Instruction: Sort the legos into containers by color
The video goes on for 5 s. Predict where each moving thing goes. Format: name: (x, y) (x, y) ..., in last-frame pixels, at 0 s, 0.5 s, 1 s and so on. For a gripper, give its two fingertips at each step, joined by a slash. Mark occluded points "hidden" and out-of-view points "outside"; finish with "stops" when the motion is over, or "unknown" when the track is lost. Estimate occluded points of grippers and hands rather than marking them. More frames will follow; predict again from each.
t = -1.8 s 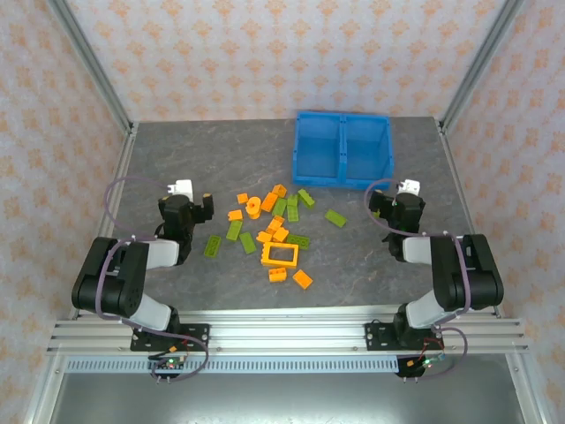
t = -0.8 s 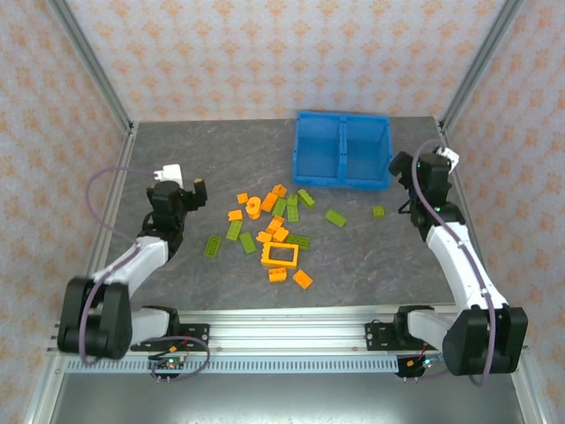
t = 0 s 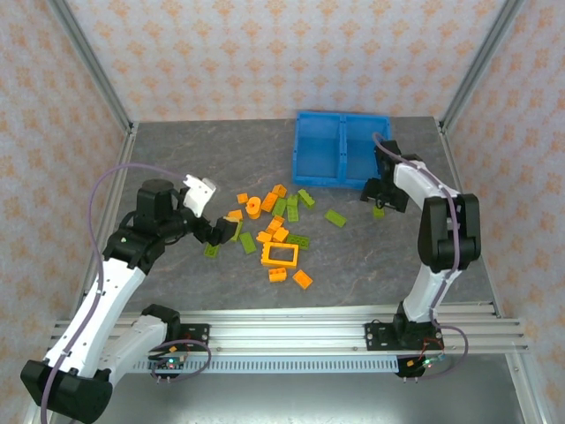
small square green brick: (378, 211) (377, 213) (372, 194) (368, 176) (363, 159) (358, 154) stops
robot's right gripper: (370, 201)/(394, 208) (373, 211)/(382, 213) (384, 159)/(392, 163) (365, 146)/(372, 150) (362, 141)/(373, 147) (360, 179)/(374, 185) (328, 215)/(351, 212) (329, 223)/(345, 220) (321, 218)/(350, 221) (329, 210)/(347, 217) (343, 212)/(351, 215)

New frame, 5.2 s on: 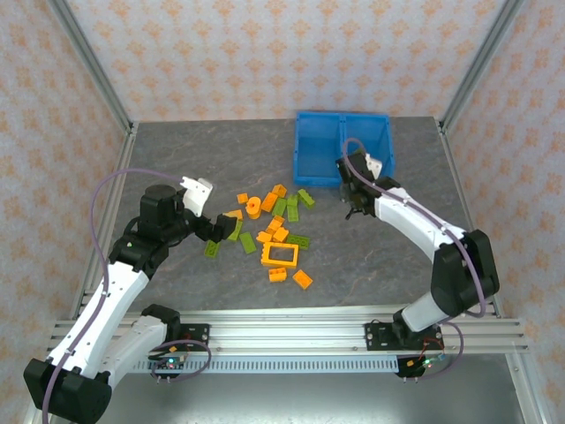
long green brick: hidden (358, 154) (360, 158) (364, 164) hidden (365, 165) (365, 165) (365, 165) (365, 165) hidden hidden
long green brick: (234, 230) (234, 230) (234, 230) (234, 230) (234, 230) (234, 230) hidden hidden (369, 145) hidden hidden
long green brick: (247, 243) (247, 243) (247, 243) (247, 243) (247, 243) (247, 243) (244, 244) (231, 286) stops
robot's left gripper: (208, 197)/(235, 215) (206, 196)/(234, 214) (206, 197)/(234, 214) (202, 196)/(232, 208) (210, 207)/(240, 203) (226, 224)/(248, 224) (229, 228)/(243, 229) (234, 216)/(244, 216) (326, 150)/(336, 152) (365, 166)/(374, 168) (359, 164)/(372, 167)
robot's right gripper: (350, 190)/(359, 194) (361, 135)/(369, 137) (355, 150)/(368, 154) (359, 146)/(374, 151) (357, 168)/(382, 181) (344, 190)/(369, 204) (346, 196)/(372, 211) (351, 196)/(376, 212) (388, 192)/(412, 215) (396, 207)/(419, 231) (396, 210)/(419, 234)

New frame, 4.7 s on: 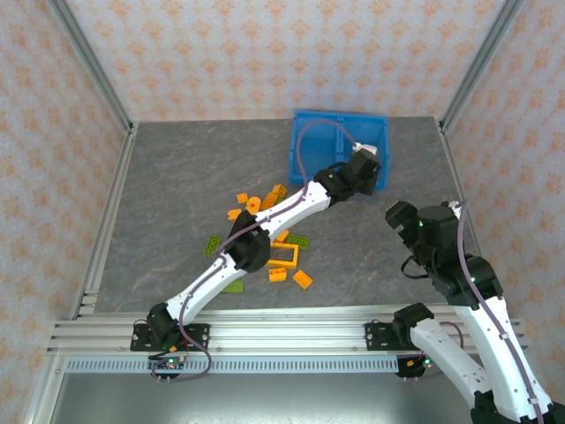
rectangular orange brick: (302, 279) (302, 279) (302, 279) (302, 279) (302, 279) hidden hidden hidden hidden (317, 167) (317, 167)
robot's left gripper: (360, 173)/(370, 175) (357, 157)/(374, 160) (346, 113)/(368, 116) (236, 163)/(268, 171) (205, 199)/(242, 204) (210, 205)/(245, 211) (225, 191)/(258, 207) (230, 186)/(258, 214) (226, 190)/(254, 216) stops
robot's right gripper: (397, 210)/(420, 234) (395, 211)/(418, 235) (382, 213)/(406, 233) (315, 228)/(343, 230) (295, 284)/(322, 272) (304, 285)/(314, 279) (297, 233)/(307, 229) (298, 157)/(307, 157) (304, 160)/(312, 161) (306, 163)/(318, 166) (310, 179)/(326, 182)

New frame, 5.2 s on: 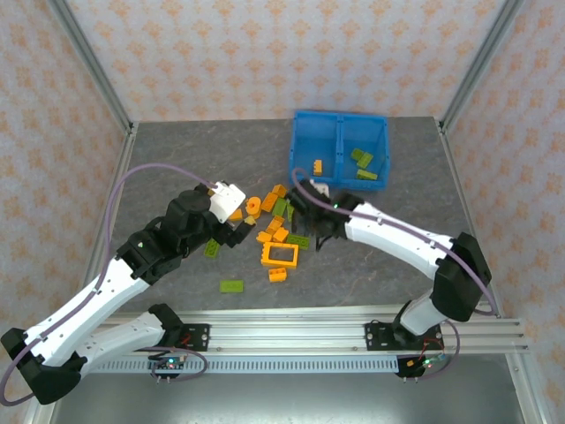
rounded orange brick: (277, 275) hidden hidden hidden hidden hidden hidden (303, 163) stops
robot's left gripper: (220, 189)/(249, 216) (218, 190)/(247, 216) (219, 191)/(247, 217) (220, 190)/(249, 216) (220, 190)/(248, 216) (218, 190)/(247, 216) (218, 191)/(247, 217) (212, 184)/(247, 194) (241, 204)/(261, 206) stops
robot's right gripper: (300, 222)/(317, 223) (266, 279)/(298, 271) (268, 280)/(285, 276) (288, 268)/(303, 265) (301, 170)/(316, 172) (301, 150)/(313, 154) (301, 152)/(318, 157) (315, 139)/(336, 147) (353, 197)/(383, 207) (359, 194)/(388, 207) (360, 192)/(389, 206)

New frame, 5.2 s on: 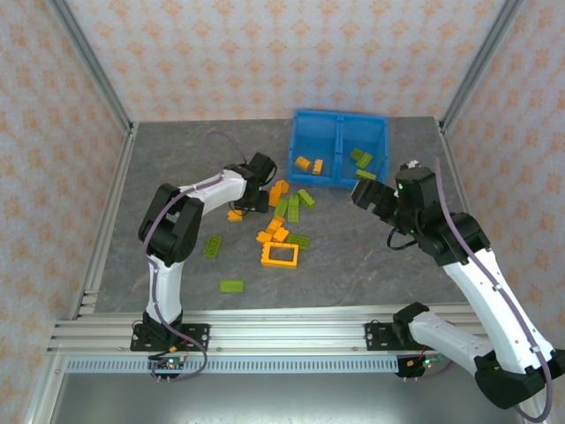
orange number-shaped brick: hidden hidden (303, 143) (317, 152) (318, 150) (323, 140) stops
robot's left gripper: (246, 206)/(260, 207) (247, 190)/(260, 191) (303, 135)/(316, 138) (305, 148)/(317, 151) (300, 129)/(324, 133) (220, 143)/(251, 141) (217, 214)/(246, 212) (225, 218)/(244, 216) (227, 206)/(239, 204) (269, 128)/(283, 128) (303, 153)/(315, 155)
robot's right gripper: (361, 190)/(390, 205) (359, 189)/(388, 204) (360, 187)/(388, 203) (360, 193)/(388, 210) (362, 194)/(389, 211) (354, 192)/(381, 209) (342, 192)/(369, 208) stops

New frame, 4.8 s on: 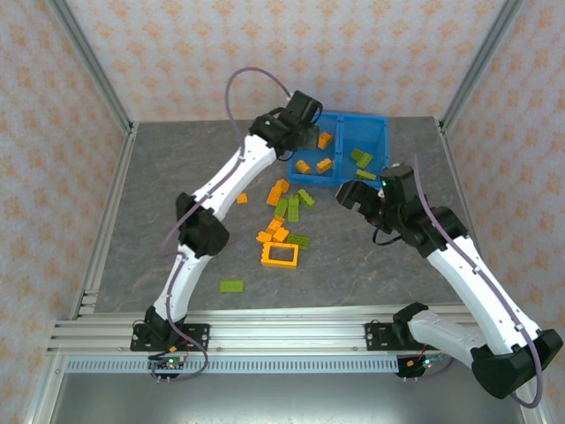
small square orange brick: (242, 198) hidden (242, 198) (242, 198) (242, 198) (242, 198) hidden hidden (313, 165) (315, 163) hidden
robot's left gripper: (297, 135)/(310, 136) (307, 154)/(324, 156) (296, 142)/(318, 143) (233, 170)/(255, 168) (231, 194)/(250, 193) (235, 197)/(247, 196) (238, 187)/(246, 185) (286, 116)/(296, 116) (310, 146)/(321, 147) (310, 134)/(326, 135) (236, 134)/(258, 139)
robot's right gripper: (343, 194)/(370, 210) (347, 194)/(372, 211) (348, 196)/(373, 213) (333, 196)/(360, 209) (334, 198)/(362, 212) (334, 198)/(362, 213) (334, 198)/(362, 213) (334, 198)/(362, 213) (339, 200)/(367, 215) (337, 203)/(366, 216) (311, 207)/(337, 205)

